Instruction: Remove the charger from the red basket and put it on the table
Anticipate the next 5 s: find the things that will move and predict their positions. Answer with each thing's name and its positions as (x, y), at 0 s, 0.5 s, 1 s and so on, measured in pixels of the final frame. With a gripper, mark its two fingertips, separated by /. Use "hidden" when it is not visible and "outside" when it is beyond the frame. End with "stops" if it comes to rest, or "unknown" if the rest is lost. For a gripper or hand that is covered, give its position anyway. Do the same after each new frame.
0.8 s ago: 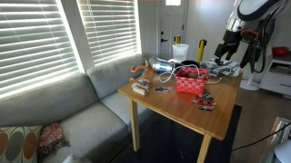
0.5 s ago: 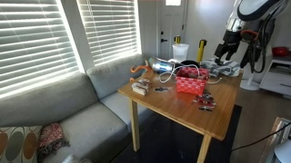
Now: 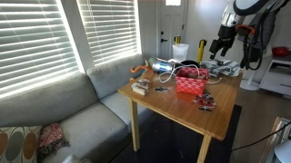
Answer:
gripper: (222, 56)/(212, 59) (211, 52)/(197, 56) (208, 53)/(194, 57) (203, 61)/(191, 67) (203, 64)/(191, 73) (198, 66)/(186, 76) (193, 67)/(183, 76) (194, 68)/(185, 76) (196, 69)/(187, 76) stops

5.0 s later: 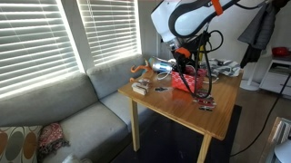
white charger with cable: (184, 73) (184, 73) (183, 73) (182, 69) (182, 64) (179, 58) (172, 57) (167, 62) (166, 67) (165, 71) (165, 73)
gripper: (196, 70)/(188, 76) (197, 71)/(189, 77) (195, 73)/(192, 75) (191, 72)/(190, 73) (191, 62)/(190, 62) (190, 47)/(190, 48) (177, 45)/(176, 46) (168, 53)/(168, 53) (165, 58)/(165, 59) (167, 66)/(166, 66) (170, 62)/(165, 67)

